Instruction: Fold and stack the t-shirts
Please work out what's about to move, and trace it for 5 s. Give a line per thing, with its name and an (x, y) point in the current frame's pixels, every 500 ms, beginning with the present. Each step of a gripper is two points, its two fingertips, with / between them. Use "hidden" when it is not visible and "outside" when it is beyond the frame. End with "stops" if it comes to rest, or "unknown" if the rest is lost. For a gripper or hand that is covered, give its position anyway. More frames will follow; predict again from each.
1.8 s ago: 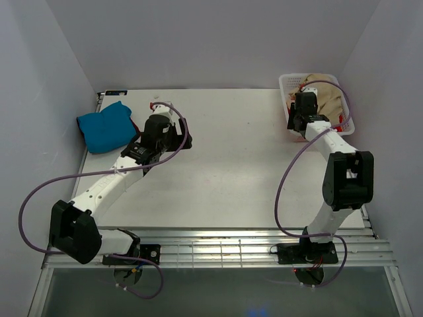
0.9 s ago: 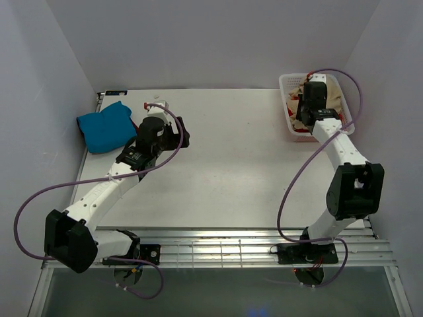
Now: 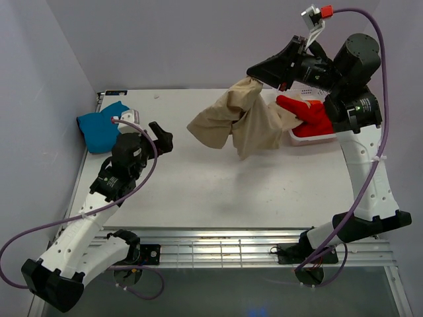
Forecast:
tan t-shirt: (245, 120) (241, 166) (242, 181) (252, 186) (254, 187) (254, 187) (254, 187) (254, 187) (254, 187) (241, 181) (200, 163)
robot's left gripper: (149, 140)/(171, 134) (145, 147)/(165, 139) (148, 158)/(168, 150) (167, 175)/(184, 170) (173, 177)/(190, 174) (174, 179)/(191, 175) (175, 185)/(191, 181) (174, 184)/(190, 180) (173, 186)/(190, 183) (172, 186)/(189, 182) (166, 186)/(183, 182)
robot's right gripper: (247, 68)/(247, 68) (241, 99)/(241, 99) (267, 140)/(268, 140) (292, 161)/(315, 165) (251, 162)/(265, 160) (242, 163)/(255, 158) (227, 205)/(234, 199) (219, 219)/(229, 211) (214, 220)/(225, 212) (219, 213)/(219, 213) (195, 114)/(196, 113)

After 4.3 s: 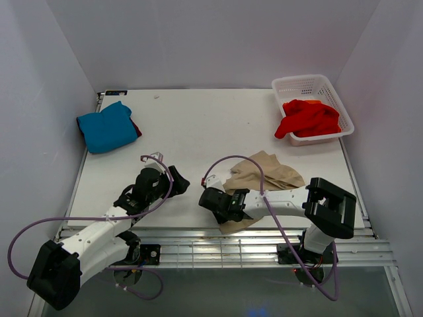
tan t-shirt: (254, 187) (214, 169) (220, 165) (250, 167) (246, 158) (247, 164) (248, 164) (248, 165) (249, 166) (244, 165) (227, 159)
robot's left gripper: (173, 186)/(189, 182) (168, 185)/(184, 181) (165, 185)/(182, 181) (166, 184)/(182, 180) (204, 166)/(217, 166) (208, 168)/(218, 168) (215, 176)/(225, 177) (211, 177)/(221, 178) (215, 174)/(219, 174) (206, 163)/(206, 163) (148, 125)/(148, 125)
robot's right gripper: (220, 215)/(221, 215) (188, 152)/(188, 152) (272, 102)/(273, 102) (272, 108)/(273, 108) (263, 99)/(264, 99) (264, 112)/(264, 112) (264, 116)/(265, 116) (267, 118)/(267, 118) (264, 124)/(264, 124) (270, 128)/(271, 128) (314, 104)/(314, 104)

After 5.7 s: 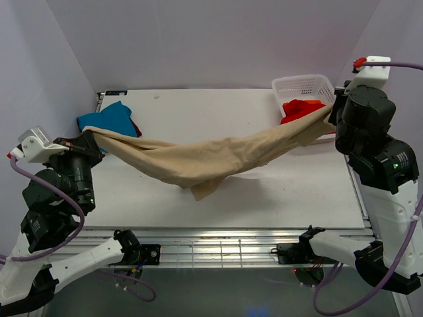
tan t-shirt: (208, 157) (228, 165) (247, 175) (239, 174) (237, 173) (235, 174) (235, 174) (235, 174) (235, 174) (214, 167) (247, 156)
robot's left gripper: (90, 129)/(90, 129) (110, 137)/(110, 137) (137, 179)/(137, 179) (142, 181)/(153, 172) (204, 210)/(217, 210) (216, 196)/(229, 199) (230, 202)/(243, 207) (227, 208)/(240, 213) (228, 208)/(230, 209) (160, 140)/(162, 139) (185, 149)/(186, 150)
robot's right gripper: (346, 98)/(347, 98) (397, 90)/(398, 90) (330, 81)/(331, 81) (294, 97)/(294, 97) (289, 114)/(289, 114) (290, 118)/(291, 118) (291, 121)/(292, 121) (292, 122)/(292, 122) (291, 125)/(292, 125) (300, 105)/(300, 105) (335, 82)/(336, 82)

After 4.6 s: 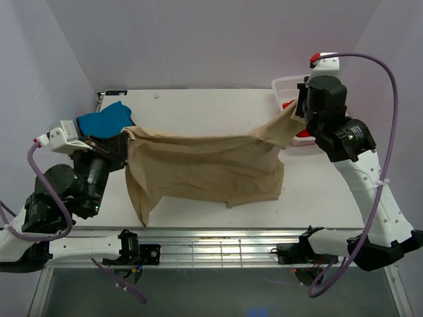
tan t-shirt: (206, 165) (253, 166) (258, 193) (238, 194) (238, 158) (238, 122) (250, 118) (241, 142) (237, 136) (245, 76) (218, 129)
robot's left gripper: (130, 133)/(132, 132) (193, 153)/(194, 154) (103, 144)/(103, 145) (121, 149)/(122, 150) (148, 115)/(150, 115) (129, 58)/(132, 58) (118, 104)/(120, 104) (144, 105)/(146, 105) (157, 51)/(159, 51) (147, 70)/(148, 70) (156, 153)/(157, 153)
robot's right gripper: (306, 95)/(306, 95) (366, 85)/(367, 85) (395, 109)/(396, 109) (372, 91)/(373, 91) (285, 60)/(286, 60) (307, 23)/(307, 23) (393, 51)/(394, 51) (331, 54)/(332, 54) (281, 29)/(282, 28) (319, 34)/(320, 34) (272, 151)/(272, 151)

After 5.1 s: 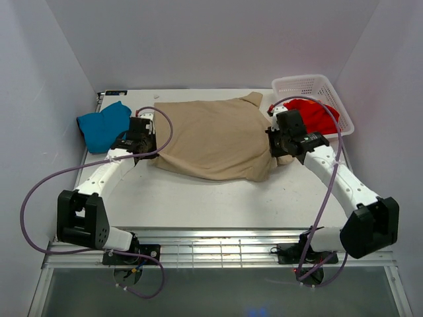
tan t-shirt: (214, 138) (212, 142) (214, 150) (214, 151) (215, 156) (215, 160) (215, 160) (215, 160) (214, 153) (217, 143) (215, 142)
robot's left gripper: (153, 153)/(155, 153) (145, 162)/(147, 161) (138, 162)/(139, 161) (138, 150)/(139, 150) (140, 165)/(142, 164) (126, 142)/(136, 139) (162, 143)/(162, 143) (181, 159)/(181, 159) (183, 164)/(183, 164) (177, 148)/(177, 148) (174, 152)/(174, 152)
robot's right gripper: (272, 149)/(272, 149) (274, 169)/(275, 169) (277, 204)/(278, 204) (277, 199)/(277, 199) (280, 213)/(284, 212) (263, 189)/(283, 186) (260, 159)/(261, 159) (254, 177)/(255, 177) (247, 165)/(248, 165) (255, 153)/(256, 153) (255, 169)/(255, 168)

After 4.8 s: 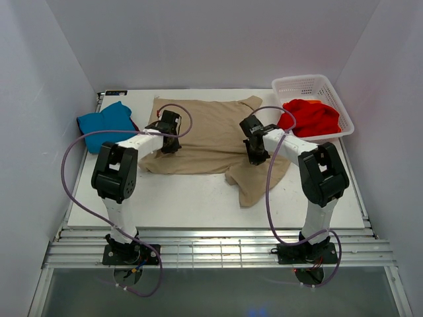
tan t-shirt: (216, 141) (214, 145) (215, 155) (218, 167) stops
robot's left gripper: (174, 151)/(174, 151) (173, 162)/(173, 162) (167, 178)/(167, 178) (165, 178)/(165, 178) (192, 142)/(192, 142) (198, 141)/(198, 141) (196, 143)/(196, 143) (194, 142)/(194, 142) (191, 142)/(191, 142) stops
robot's right gripper: (257, 163)/(257, 163) (251, 172)/(251, 171) (254, 198)/(255, 198) (261, 199)/(265, 198) (266, 137)/(271, 138) (259, 122)/(263, 122) (265, 124)/(269, 125) (261, 123)/(262, 124) (272, 113)/(272, 113) (241, 104)/(245, 104) (242, 112)/(248, 111)

